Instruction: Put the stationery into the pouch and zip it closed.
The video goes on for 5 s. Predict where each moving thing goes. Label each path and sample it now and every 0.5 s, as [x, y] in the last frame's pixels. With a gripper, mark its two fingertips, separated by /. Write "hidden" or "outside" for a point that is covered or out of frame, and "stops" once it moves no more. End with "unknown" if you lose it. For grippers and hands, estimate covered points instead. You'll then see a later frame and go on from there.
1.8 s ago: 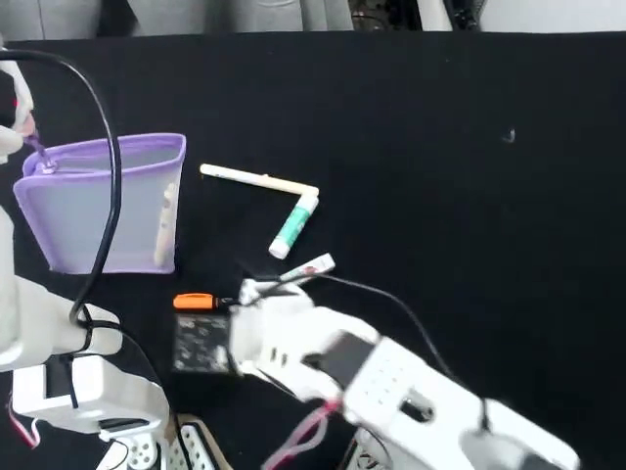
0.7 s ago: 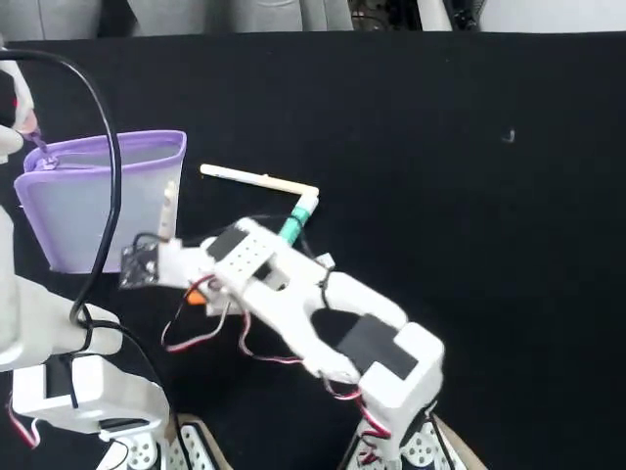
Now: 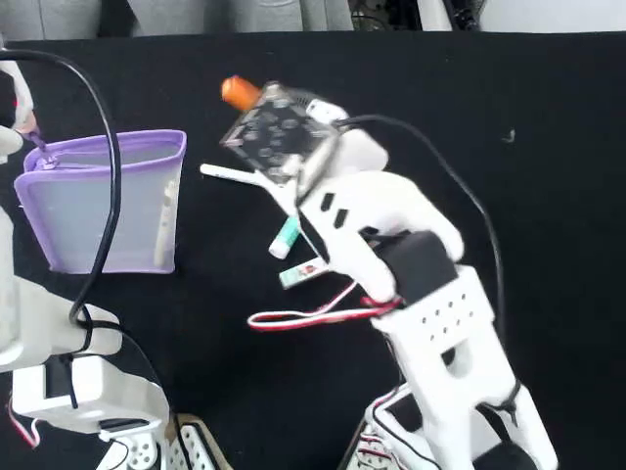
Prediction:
purple translucent zipper pouch: [105, 202] [105, 202] [108, 200] [105, 202] [109, 204] [129, 215] [118, 242] [122, 230] [125, 218] [119, 222] [108, 224]
black marker with orange cap: [269, 116] [260, 65] [225, 110] [199, 104] [185, 111] [172, 145] [156, 164] [162, 199] [168, 234] [165, 264] [158, 268]
right gripper: [245, 114]/[262, 95] [247, 33]/[281, 23] [214, 93]/[256, 84] [190, 89]/[227, 79] [174, 101]/[216, 90] [152, 136]/[187, 115] [151, 149]/[178, 126] [228, 142]/[269, 125] [304, 136]/[361, 123] [333, 158]/[395, 148] [289, 206]/[343, 193]

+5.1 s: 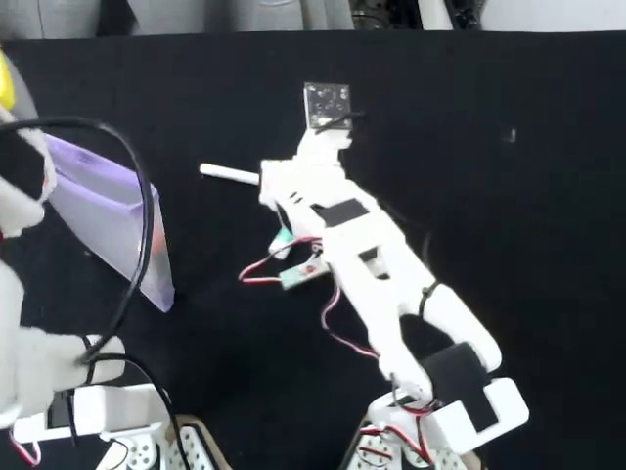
purple translucent zipper pouch: [110, 215] [115, 201] [119, 201] [119, 201] [119, 201] [117, 220] [103, 239] [101, 243] [105, 238] stops
black marker with orange cap: [160, 262] [165, 247] [167, 245] [167, 245] [167, 245] [166, 266] hidden hidden hidden hidden hidden
green and white glue stick: [293, 226] [295, 227] [305, 229] [297, 228] [291, 215] [275, 98] [218, 141] [170, 173] [151, 180] [140, 181] [130, 175]
right gripper: [279, 211]/[333, 196] [274, 215]/[328, 206] [289, 209]/[319, 208] [286, 208]/[311, 208] [278, 194]/[303, 192] [262, 59]/[291, 59] [206, 119]/[241, 106] [160, 162]/[194, 135] [144, 169]/[176, 140] [131, 169]/[162, 142] [116, 161]/[146, 135]

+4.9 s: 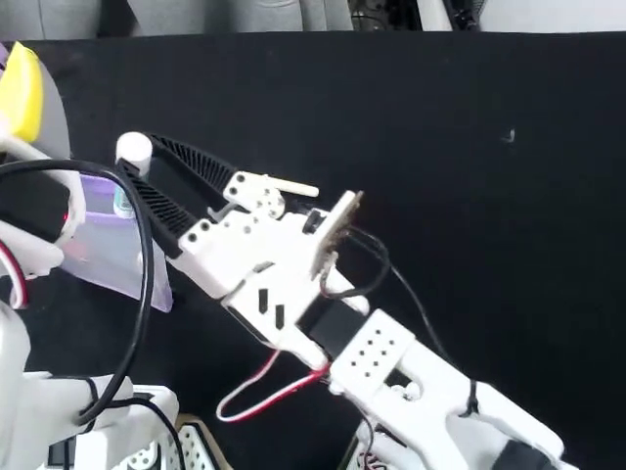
purple translucent zipper pouch: [104, 239] [107, 238] [113, 228] [118, 221] [145, 317] [149, 337] [146, 331] [145, 328] [145, 328] [145, 328] [144, 322]
black marker with orange cap: hidden hidden [115, 265] [115, 262] hidden hidden hidden [149, 308] stops
green and white glue stick: [130, 175] [128, 174] [135, 188] [142, 194] [197, 348] [199, 391] [184, 396] [175, 399] [175, 398] [175, 396] [171, 383]
right gripper: [118, 161]/[149, 135] [108, 163]/[134, 137] [101, 170]/[135, 136] [102, 171]/[158, 121] [114, 159]/[177, 104] [155, 191]/[213, 125] [201, 234]/[253, 156] [218, 328]/[251, 237] [199, 415]/[202, 322] [189, 436]/[184, 346] [174, 420]/[172, 333]

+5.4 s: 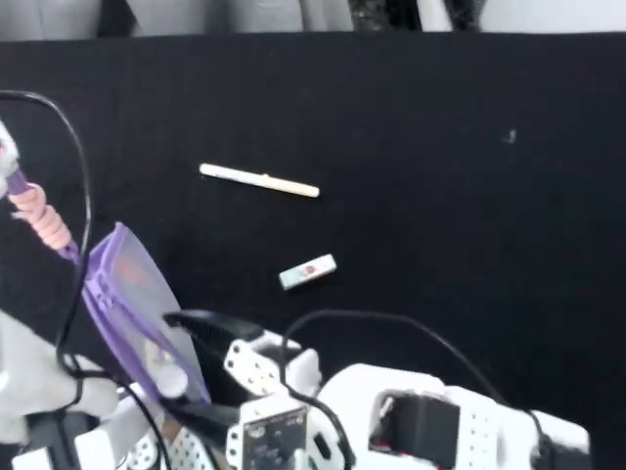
purple translucent zipper pouch: [143, 315] [178, 284] [166, 272] [159, 307] [152, 335] [149, 333] [147, 331] [147, 331] [144, 328] [166, 318] [178, 286]
black marker with orange cap: [145, 304] [174, 281] hidden hidden [159, 311] [159, 311] [159, 311] [159, 311] [153, 307] hidden [176, 257]
green and white glue stick: [167, 370] [201, 309] [205, 306] [190, 366] [178, 414] [177, 409] [175, 404] [175, 402] [179, 395] [189, 374] [194, 328]
right gripper: [160, 401]/[163, 317] [153, 317]/[173, 233] [130, 308]/[153, 223] [200, 354]/[213, 267] [243, 403]/[247, 314] [209, 434]/[204, 344] [188, 450]/[179, 360] [182, 455]/[170, 365] [171, 440]/[167, 351] [178, 407]/[182, 319] [183, 353]/[198, 272]

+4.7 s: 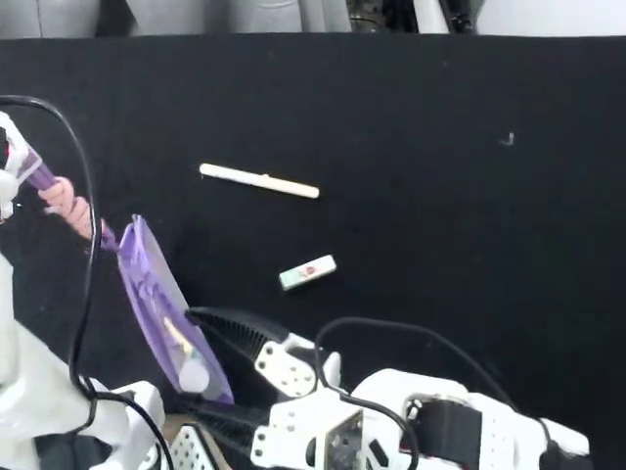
purple translucent zipper pouch: [170, 315] [183, 266] [182, 257] [175, 253] [140, 245] [112, 281] [123, 304] [137, 307] [143, 303] [153, 317] [158, 325]
black marker with orange cap: hidden [176, 257] [178, 247] [172, 243] [135, 237] [106, 274] hidden hidden [170, 318] [174, 330] [177, 337]
green and white glue stick: [191, 368] [196, 302] [202, 285] [191, 278] [148, 258] [158, 275] [186, 241] [215, 244] [227, 278] [228, 316] [229, 331]
left gripper: outside outside outside outside outside outside [43, 27]/[66, 23] [61, 29]/[85, 26] [40, 40]/[59, 38] [11, 77]/[24, 77] [0, 92]/[10, 92]
right gripper: [182, 401]/[185, 313] [184, 321]/[207, 245] [198, 298]/[228, 224] [187, 289]/[224, 217] [146, 262]/[185, 191] [177, 255]/[217, 184] [147, 283]/[184, 213] [169, 281]/[207, 214] [234, 255]/[278, 196] [275, 237]/[333, 190] [264, 309]/[305, 239]

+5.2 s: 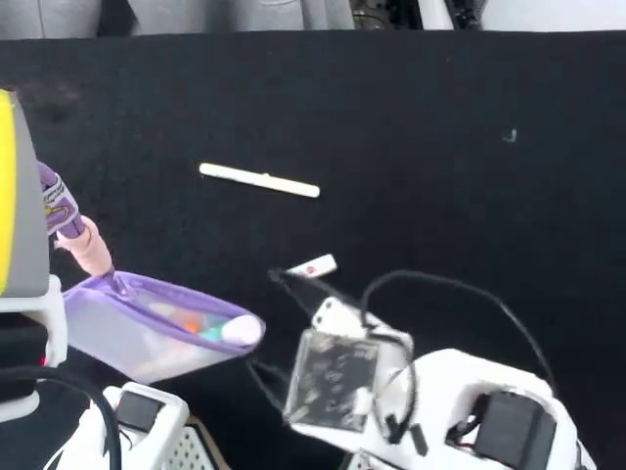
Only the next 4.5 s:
purple translucent zipper pouch: [158, 326] [152, 321] [152, 321] [154, 323] [155, 322] [144, 320] [132, 331] [138, 339] [145, 343] [148, 343]
black marker with orange cap: [178, 338] [171, 326] [171, 325] hidden hidden [165, 338] [158, 341] [168, 349] [172, 356] [171, 358]
green and white glue stick: [230, 331] [228, 303] [229, 296] hidden hidden [228, 303] [215, 297] [214, 336] [208, 373] [204, 380]
left gripper: [0, 92]/[10, 92] [0, 92]/[10, 92] [0, 90]/[11, 90] [2, 79]/[18, 79] [7, 71]/[29, 70] [4, 67]/[25, 66] outside outside outside outside
right gripper: [246, 361]/[271, 272] [235, 367]/[248, 290] [237, 325]/[266, 255] [226, 322]/[250, 249] [225, 353]/[246, 276] [228, 365]/[246, 286] [231, 368]/[243, 289] [233, 365]/[242, 286] [227, 382]/[229, 302] [223, 404]/[218, 325]

